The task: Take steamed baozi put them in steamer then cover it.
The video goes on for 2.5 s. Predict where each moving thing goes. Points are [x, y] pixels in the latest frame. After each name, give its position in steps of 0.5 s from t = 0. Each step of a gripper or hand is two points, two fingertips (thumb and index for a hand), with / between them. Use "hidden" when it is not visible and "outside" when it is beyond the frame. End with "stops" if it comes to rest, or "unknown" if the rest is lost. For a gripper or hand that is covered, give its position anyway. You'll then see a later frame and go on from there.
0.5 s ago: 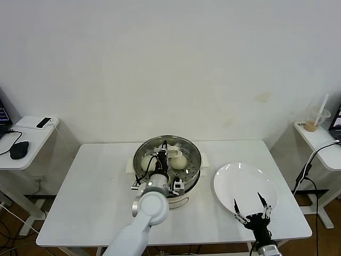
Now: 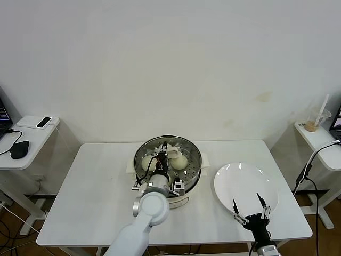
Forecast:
human hand: outside outside outside [8, 142]/[15, 143] [13, 141]/[21, 141] [18, 140]/[26, 140]
robot's left gripper: [167, 143]/[167, 145] [167, 142]/[167, 145] [168, 139]/[169, 151] [163, 146]/[169, 162] [109, 164]/[134, 173] [83, 200]/[110, 199]
robot's right gripper: [258, 193]/[235, 199] [257, 194]/[234, 199] [256, 194]/[234, 200] [256, 196]/[234, 202] [250, 197]/[228, 203] [243, 201]/[222, 208]

